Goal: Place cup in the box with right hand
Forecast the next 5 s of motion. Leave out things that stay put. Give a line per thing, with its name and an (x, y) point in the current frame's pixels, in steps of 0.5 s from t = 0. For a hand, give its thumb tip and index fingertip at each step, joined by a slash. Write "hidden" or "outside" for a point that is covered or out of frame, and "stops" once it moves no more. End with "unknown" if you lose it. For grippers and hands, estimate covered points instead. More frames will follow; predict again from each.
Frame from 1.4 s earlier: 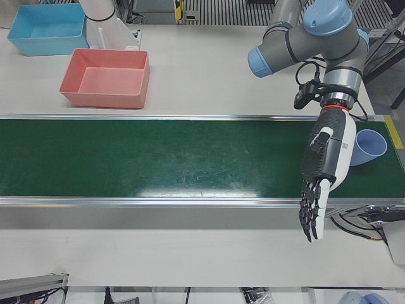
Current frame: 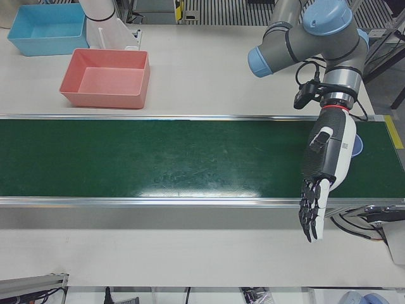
blue plastic cup: (342, 147) (334, 147) (326, 147) (317, 147) (309, 147) (301, 147) (293, 147) (284, 147) (276, 147) (268, 146) (260, 146)

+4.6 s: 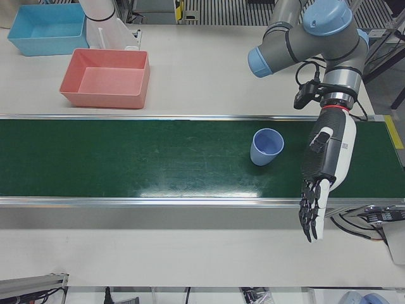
blue plastic cup: (266, 146) (259, 146) (251, 146) (243, 146) (234, 146) (226, 146) (217, 146) (208, 146) (199, 146) (191, 146) (182, 146)

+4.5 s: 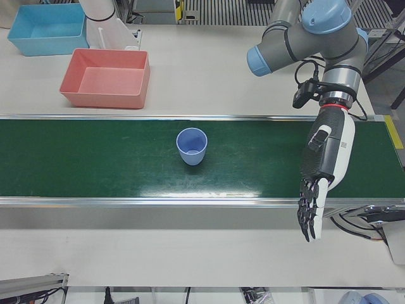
blue plastic cup: (192, 146) (182, 146) (173, 146) (165, 146) (156, 146) (147, 146) (138, 146) (130, 146) (122, 146) (113, 146) (104, 146)

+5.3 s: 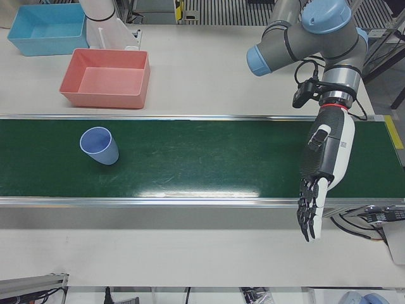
blue plastic cup: (99, 146) (91, 146) (82, 146) (74, 146) (66, 145) (57, 145) (49, 145) (40, 145) (32, 145) (24, 145) (15, 145)

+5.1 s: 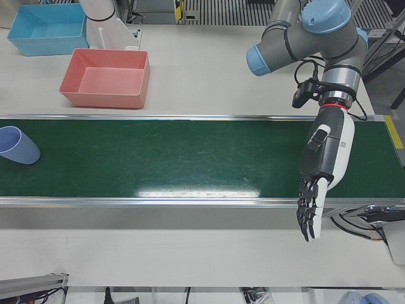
blue plastic cup: (15, 145) (7, 145) (0, 145) (0, 145) (0, 145) hidden hidden hidden hidden hidden hidden

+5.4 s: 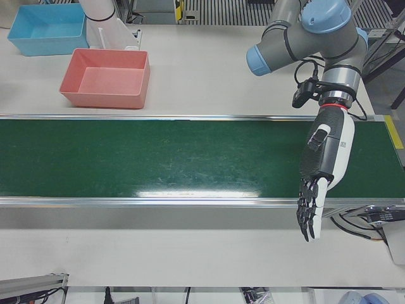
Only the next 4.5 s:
blue plastic cup: hidden hidden hidden hidden (48, 47) (66, 61) (79, 71) (89, 78) (95, 75) (100, 68)
left robot hand: outside outside outside outside (44, 39)/(72, 56) (63, 50)/(87, 74) (73, 50)/(91, 80) (79, 47)/(93, 82) (57, 34)/(62, 71) (23, 17)/(18, 56)

